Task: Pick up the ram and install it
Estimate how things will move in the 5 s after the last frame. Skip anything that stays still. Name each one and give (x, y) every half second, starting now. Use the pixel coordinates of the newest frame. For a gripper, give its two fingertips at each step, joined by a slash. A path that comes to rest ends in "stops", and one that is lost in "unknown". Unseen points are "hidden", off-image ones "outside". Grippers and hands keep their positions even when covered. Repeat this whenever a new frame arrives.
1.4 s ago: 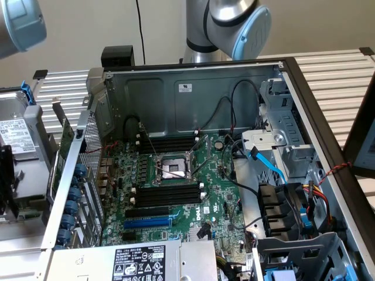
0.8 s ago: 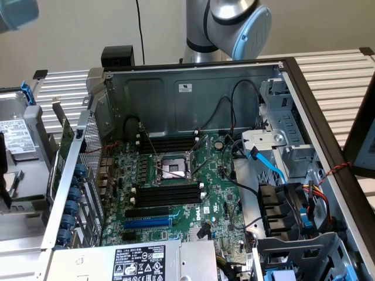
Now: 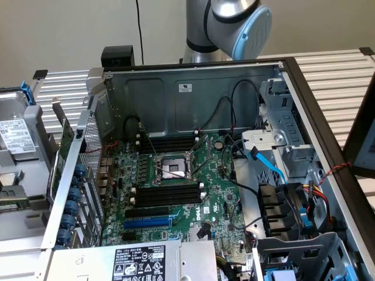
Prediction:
green RAM stick: (0, 196) (0, 189) (0, 182) (0, 175) (0, 167) (1, 160) (3, 153) (5, 146) (8, 139) (21, 134) (35, 130)
black robot gripper: outside outside outside outside outside outside outside outside (17, 140)/(21, 136) (31, 136)/(35, 132) (46, 132)/(49, 128)

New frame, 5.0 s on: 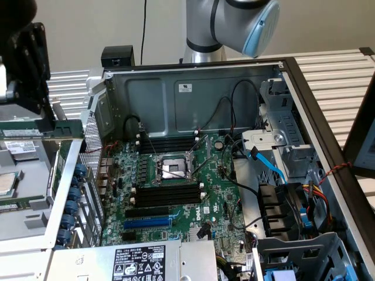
green RAM stick: (35, 130) (51, 128) (67, 126) (83, 124) (98, 121) (112, 118) (126, 114) (139, 112) (145, 111) (147, 111) (148, 112)
black robot gripper: (46, 132)/(49, 128) (62, 130)/(64, 126) (78, 128)/(80, 124) (94, 125)/(96, 122) (110, 123)/(111, 119) (124, 118)/(125, 115) (137, 115)/(138, 111) (151, 112)/(151, 109) (155, 112)/(156, 108) (157, 111)/(158, 108) (158, 112)/(159, 108)

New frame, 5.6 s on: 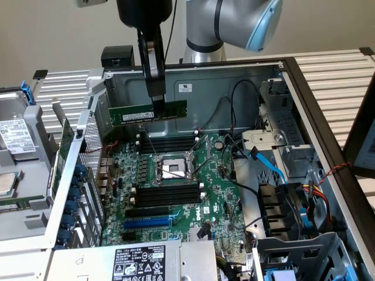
green RAM stick: (148, 113) (149, 113) (149, 114) (153, 116) (156, 119) (158, 121) (160, 123) (161, 125) (163, 128) (164, 132) (165, 135)
black robot gripper: (159, 113)/(159, 109) (159, 113)/(160, 110) (160, 114)/(161, 111) (163, 116)/(163, 112) (165, 118)/(166, 114) (168, 120)/(168, 116) (170, 122)/(170, 118) (171, 124)/(172, 121) (172, 128)/(172, 124) (173, 131)/(173, 127) (174, 134)/(174, 131)

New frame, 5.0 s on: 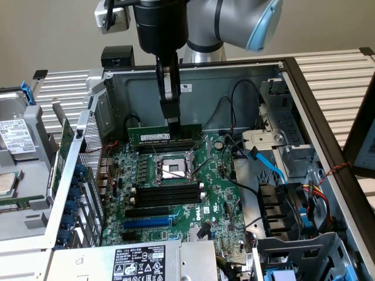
green RAM stick: (165, 135) (165, 137) (166, 140) (166, 144) (166, 150) (166, 155) (166, 159) (165, 162) (165, 165) (165, 168) (165, 171)
black robot gripper: (174, 134)/(174, 131) (175, 137)/(175, 133) (175, 140)/(175, 136) (175, 144)/(175, 140) (175, 150)/(175, 147) (175, 156)/(175, 152) (175, 159)/(175, 156) (174, 162)/(174, 159) (174, 165)/(174, 162) (173, 169)/(173, 165) (173, 171)/(173, 168)

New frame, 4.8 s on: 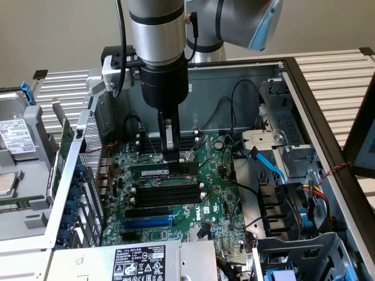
green RAM stick: (165, 171) (165, 172) (165, 174) (165, 178) (166, 181) (167, 184) stops
black robot gripper: (173, 171)/(173, 167) (173, 172)/(173, 169) (174, 175)/(174, 171) (174, 178)/(174, 174) (175, 181)/(175, 178) (175, 184)/(175, 181) stops

